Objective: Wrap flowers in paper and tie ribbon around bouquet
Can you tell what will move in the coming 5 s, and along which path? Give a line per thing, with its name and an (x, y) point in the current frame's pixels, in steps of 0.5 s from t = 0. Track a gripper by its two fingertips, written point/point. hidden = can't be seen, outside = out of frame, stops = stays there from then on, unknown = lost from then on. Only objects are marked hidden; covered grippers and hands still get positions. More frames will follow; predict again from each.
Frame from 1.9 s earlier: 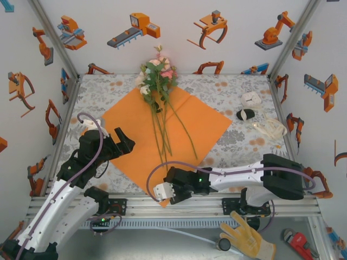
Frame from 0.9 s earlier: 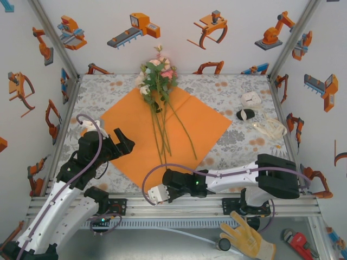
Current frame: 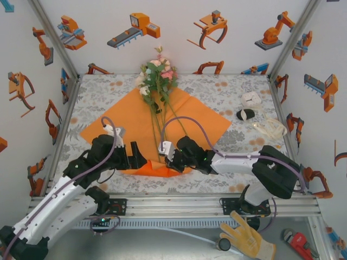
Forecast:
robot's left gripper: (125, 151)/(142, 151) (136, 157)/(150, 158) (147, 154)/(149, 154) (149, 152)/(149, 152) (141, 152)/(146, 152) (135, 146)/(147, 147) (131, 151)/(145, 152) (135, 151)/(147, 152) (138, 153)/(150, 154) (136, 152)/(148, 152) (131, 153)/(142, 151)
robot's right gripper: (162, 163)/(162, 163) (162, 160)/(162, 160) (161, 162)/(164, 154) (167, 162)/(171, 155) (162, 150)/(162, 150) (168, 147)/(168, 147) (169, 143)/(169, 143) (168, 144)/(169, 143) (167, 142)/(172, 139) (157, 144)/(162, 142) (165, 154)/(168, 156)

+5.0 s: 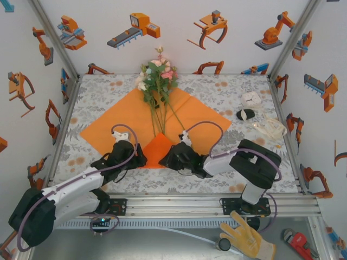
robot's left gripper: (131, 153)/(142, 151) (125, 154)/(136, 151) (121, 157)/(132, 153) (131, 153)/(141, 149) (127, 156)/(137, 152) (127, 155)/(137, 151) (126, 156)/(135, 152) (132, 155)/(139, 152) (133, 157)/(133, 157) (128, 157)/(128, 157) (128, 156)/(128, 156)
robot's right gripper: (165, 154)/(167, 155) (189, 153)/(191, 155) (191, 153)/(194, 154) (178, 147)/(183, 148) (184, 154)/(189, 155) (168, 149)/(173, 149) (150, 157)/(154, 158) (153, 158)/(156, 159) (153, 157)/(156, 159) (159, 157)/(162, 159) (173, 157)/(175, 159)

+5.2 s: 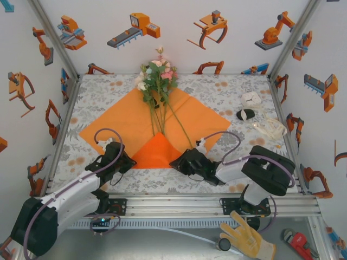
orange wrapping paper: (155, 129) (155, 129) (155, 129) (153, 128) (153, 128) (153, 128) (154, 128) (155, 128) (160, 128) (167, 127) (171, 126)
robot's left gripper: (128, 156)/(128, 156) (128, 156)/(128, 156) (126, 156)/(128, 154) (121, 157)/(128, 151) (87, 139)/(93, 130) (70, 135)/(76, 123) (74, 131)/(82, 123) (84, 123)/(87, 120) (101, 106)/(102, 106) (130, 97)/(130, 97) (132, 86)/(133, 86)
robot's right gripper: (177, 157)/(180, 159) (188, 155)/(191, 157) (199, 155)/(202, 158) (200, 154)/(204, 157) (170, 135)/(175, 135) (156, 153)/(160, 151) (161, 143)/(165, 142) (158, 145)/(162, 144) (160, 143)/(164, 142) (160, 142)/(165, 141) (159, 141)/(166, 140)

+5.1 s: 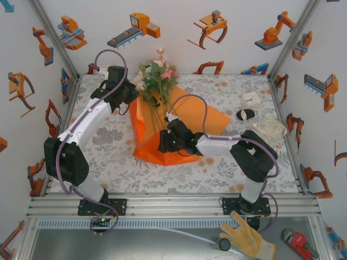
robot's left gripper: (131, 87)/(132, 87) (132, 90)/(132, 89) (139, 94)/(139, 93) (143, 87)/(144, 87) (155, 84)/(155, 84) (157, 85)/(157, 85) (148, 87)/(155, 81) (144, 131)/(151, 129) (144, 149)/(150, 148) (143, 154)/(148, 152) (146, 155)/(151, 153)
robot's right gripper: (159, 140)/(167, 139) (149, 148)/(154, 147) (146, 149)/(152, 148) (151, 145)/(154, 145) (154, 147)/(160, 146) (155, 139)/(164, 139) (160, 139)/(160, 139) (164, 143)/(165, 143) (163, 142)/(166, 143) (163, 137)/(169, 139) (146, 121)/(152, 122)

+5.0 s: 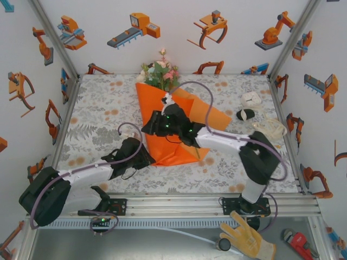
robot's left gripper: (146, 155)/(151, 153) (146, 156)/(150, 154) (141, 146)/(142, 146) (152, 155)/(152, 155) (144, 149)/(146, 148) (145, 148)/(145, 148) (146, 158)/(147, 158) (150, 158)/(151, 158) (151, 148)/(153, 148) (156, 158)/(157, 158) (157, 157)/(158, 157)
robot's right gripper: (145, 121)/(152, 122) (140, 125)/(146, 127) (140, 124)/(146, 126) (140, 124)/(146, 126) (141, 124)/(146, 126) (141, 125)/(146, 126) (140, 124)/(146, 126) (139, 123)/(145, 125) (139, 123)/(145, 125) (139, 123)/(145, 125) (138, 105)/(143, 107)

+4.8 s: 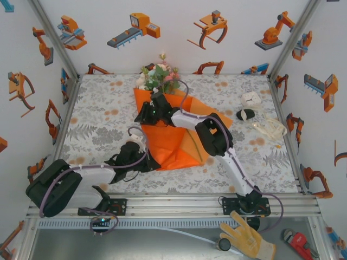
robot's left gripper: (157, 158)/(157, 157) (157, 157)/(157, 157) (156, 157)/(157, 156) (149, 146)/(153, 145) (130, 102)/(133, 100) (132, 83)/(132, 83) (131, 86)/(132, 85) (133, 84)/(133, 84) (134, 88)/(134, 88) (130, 84)/(130, 83) (133, 87)/(137, 84)
robot's right gripper: (138, 113)/(143, 115) (136, 97)/(141, 99) (139, 93)/(144, 94) (156, 91)/(162, 92) (151, 142)/(157, 141) (154, 147)/(160, 147) (153, 147)/(159, 147) (153, 148)/(159, 148) (154, 149)/(159, 149) (154, 151)/(159, 151) (179, 116)/(185, 118)

